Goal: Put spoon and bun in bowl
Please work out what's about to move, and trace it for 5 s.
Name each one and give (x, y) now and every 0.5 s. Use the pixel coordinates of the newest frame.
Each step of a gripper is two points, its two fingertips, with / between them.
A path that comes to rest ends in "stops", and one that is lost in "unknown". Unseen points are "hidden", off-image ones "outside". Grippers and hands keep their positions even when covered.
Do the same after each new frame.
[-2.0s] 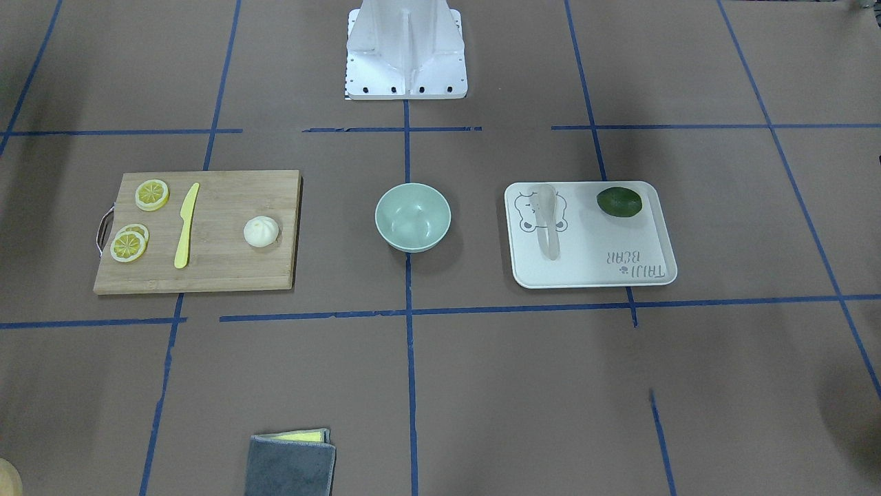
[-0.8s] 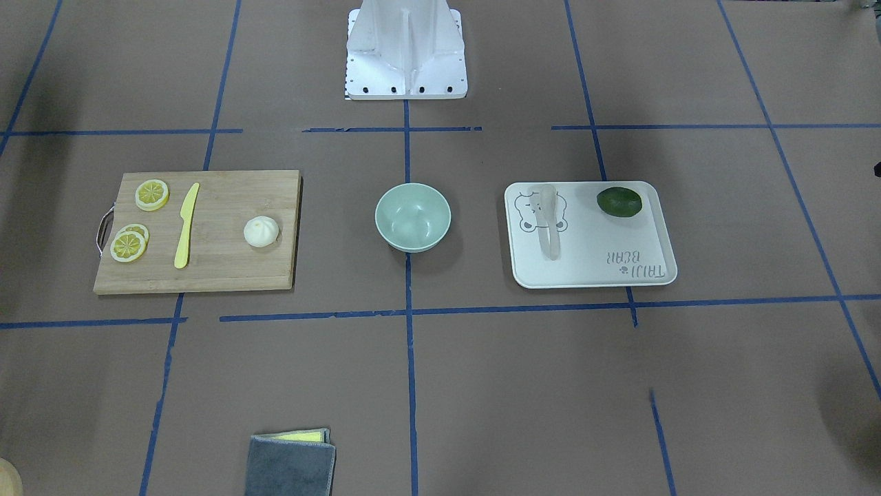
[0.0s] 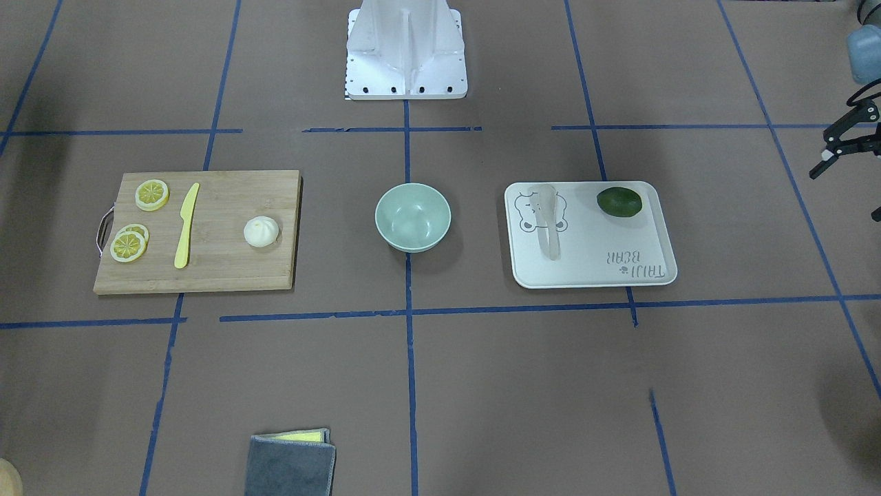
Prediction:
white spoon: (549, 220) (549, 220) (549, 220) (549, 220) (549, 220) (548, 220) (547, 219) (533, 221) (482, 227) (443, 231) (435, 231)
robot's left gripper: outside/(824, 180) (776, 240)/(716, 208) (673, 249)/(618, 235) (602, 234)/(556, 232) (576, 237)/(537, 237) (566, 242)/(543, 241) (557, 242)/(549, 241) (525, 235)/(517, 236) (481, 234)/(472, 236) (448, 248)/(439, 252) (438, 238)/(425, 243)

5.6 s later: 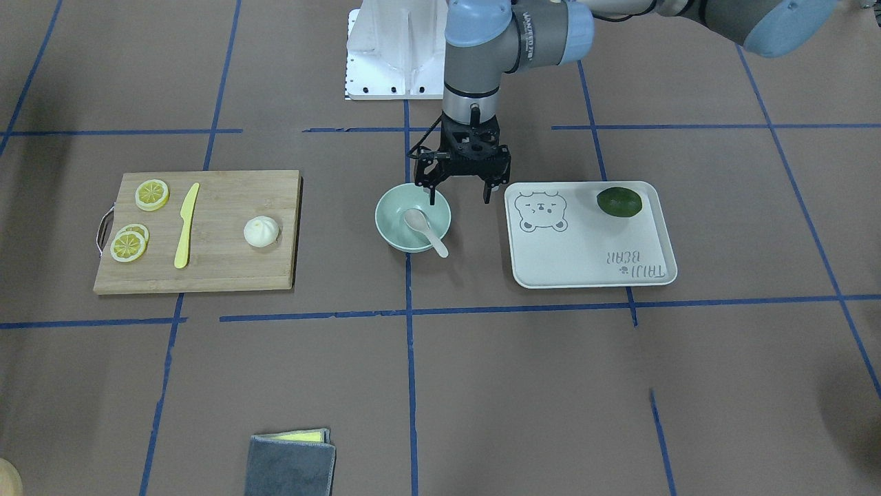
white bun: (260, 231) (260, 231) (260, 231) (260, 231) (260, 231) (260, 231) (260, 231) (264, 231) (268, 231) (273, 231) (307, 227)
robot's left gripper: (485, 207)/(433, 208) (593, 222)/(537, 209) (816, 245)/(752, 222) outside outside stops
robot's right gripper: outside outside (60, 198)/outside (164, 204)/(102, 218) (240, 205)/(184, 215) (279, 218)/(232, 226) (274, 227)/(236, 233) (270, 230)/(248, 233) (265, 232)/(254, 233) (274, 231)/(272, 232) (336, 219)/(334, 220)

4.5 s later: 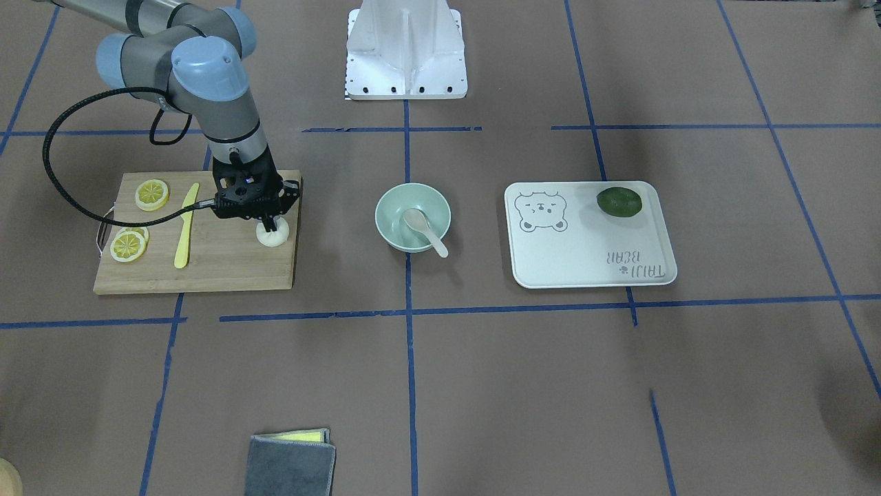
white bun: (273, 231) (307, 227) (363, 222) (411, 220) (408, 225) stops
robot's right gripper: (274, 232)/(271, 232) (336, 220)/(333, 220) (408, 221)/(406, 221) (416, 221)/(412, 221) (423, 228)/(378, 228) (287, 264)/(227, 279) (28, 270)/outside outside outside stops

